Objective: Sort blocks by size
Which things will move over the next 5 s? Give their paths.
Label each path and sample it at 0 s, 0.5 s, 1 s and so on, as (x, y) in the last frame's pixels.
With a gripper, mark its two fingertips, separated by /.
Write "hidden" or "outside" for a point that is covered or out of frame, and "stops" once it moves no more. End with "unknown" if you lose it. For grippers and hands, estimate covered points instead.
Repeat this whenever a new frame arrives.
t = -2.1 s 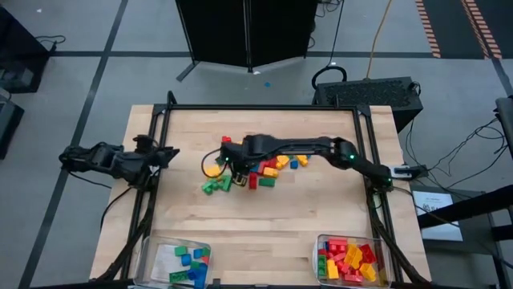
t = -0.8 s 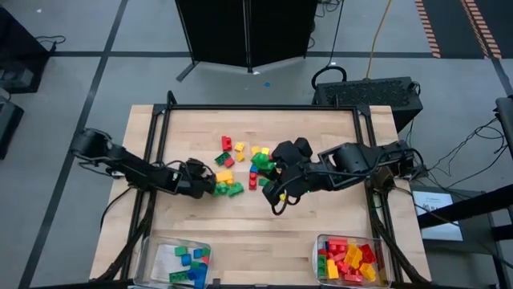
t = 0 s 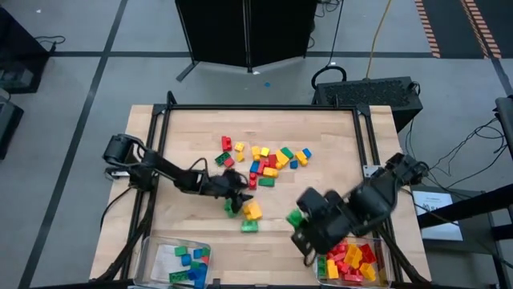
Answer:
large green block: (297, 218) (340, 260) hidden (343, 271) stops
robot's left gripper: (251, 185)/(255, 195) (260, 160)/(260, 168) (221, 135)/(218, 142) (198, 134)/(193, 142) (189, 138)/(185, 146) (189, 138)/(185, 145) (189, 137)/(185, 144) (189, 137)/(185, 144) (189, 137)/(185, 144) (190, 136)/(186, 144) (190, 132)/(188, 138)
robot's right gripper: (298, 228)/(302, 222) (353, 279)/(360, 276) (345, 273)/(359, 265) (292, 234)/(308, 223) (252, 209)/(267, 200) (249, 221)/(264, 215) (251, 203)/(263, 197) (253, 205)/(264, 199) (275, 231)/(286, 222) (309, 265)/(324, 262) (374, 275)/(392, 273)

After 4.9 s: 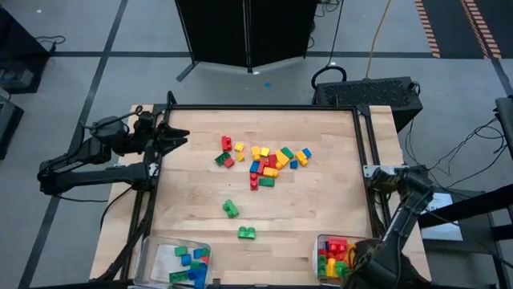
robot's right gripper: (373, 280)/(391, 277) (372, 274)/(390, 267) (319, 255)/(336, 248) (252, 224)/(256, 207) (247, 239)/(247, 223) (247, 242)/(247, 226) (254, 229)/(256, 221) (307, 216)/(312, 209) (370, 260)/(379, 255) (380, 267)/(389, 262) (366, 267)/(388, 256)

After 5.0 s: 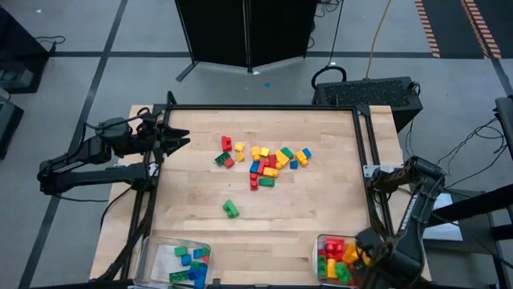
long green block: (230, 209) (230, 209) hidden hidden hidden hidden hidden (325, 254) stops
robot's left gripper: (190, 131)/(190, 138) (190, 131)/(191, 138) (190, 134)/(191, 141) (190, 137)/(191, 143) (190, 136)/(192, 144) (202, 143)/(207, 150) (204, 145)/(209, 152) (205, 144)/(210, 151) (203, 144)/(207, 151) (194, 142)/(197, 149) (192, 142)/(194, 149)
robot's right gripper: (366, 267)/(388, 256) (267, 218)/(279, 204) (228, 212)/(237, 198) (227, 213)/(236, 200) (244, 206)/(249, 201) (278, 207)/(285, 202) (340, 261)/(349, 259) (334, 265)/(356, 257) (276, 198)/(295, 187) (222, 158)/(234, 145) (220, 161)/(223, 144)

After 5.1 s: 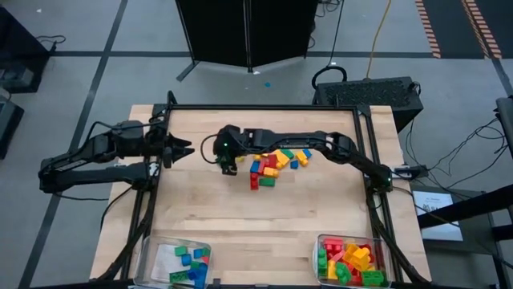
dark green studded brick: (222, 158) hidden hidden hidden (201, 190) (194, 206) (186, 235) (188, 253) stops
robot's left gripper: (191, 143)/(194, 149) (191, 144)/(194, 150) (190, 144)/(194, 150) (190, 144)/(194, 149) (187, 137)/(193, 143) (181, 129)/(189, 134) (180, 131)/(188, 138) (178, 134)/(186, 141) stops
robot's right gripper: (218, 162)/(220, 145) (217, 166)/(216, 150) (224, 165)/(225, 152) (222, 162)/(223, 156) (207, 176)/(208, 170) (196, 208)/(194, 201) (184, 238)/(181, 231) (186, 260)/(183, 253) (188, 258)/(185, 247) (191, 230)/(192, 216) (229, 170)/(234, 160)

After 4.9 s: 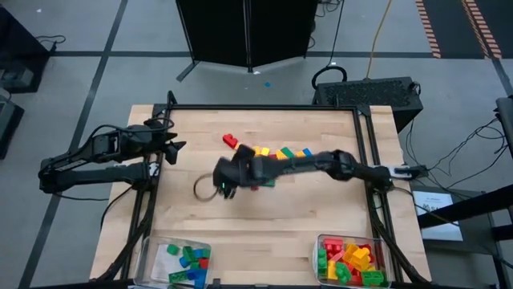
robot's right gripper: (224, 173)/(230, 162) (236, 158)/(242, 149) (237, 160)/(243, 152) (242, 161)/(244, 159) (233, 167)/(233, 167) (209, 183)/(209, 182) (233, 196)/(235, 185) (229, 197)/(231, 182) (233, 194)/(234, 187) (235, 191)/(235, 190) (208, 204)/(208, 204)

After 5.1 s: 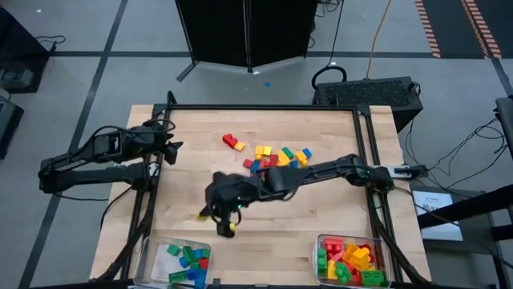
small yellow block: (203, 217) (192, 265) (197, 277) stops
robot's right gripper: (200, 214)/(200, 214) (189, 260)/(189, 260) (189, 270)/(189, 270) (185, 251)/(185, 249) (242, 176)/(251, 167) (249, 178)/(259, 172) (251, 184)/(259, 181) (248, 188)/(252, 185) (272, 218)/(277, 214) (300, 261)/(307, 258) (352, 265)/(360, 263)

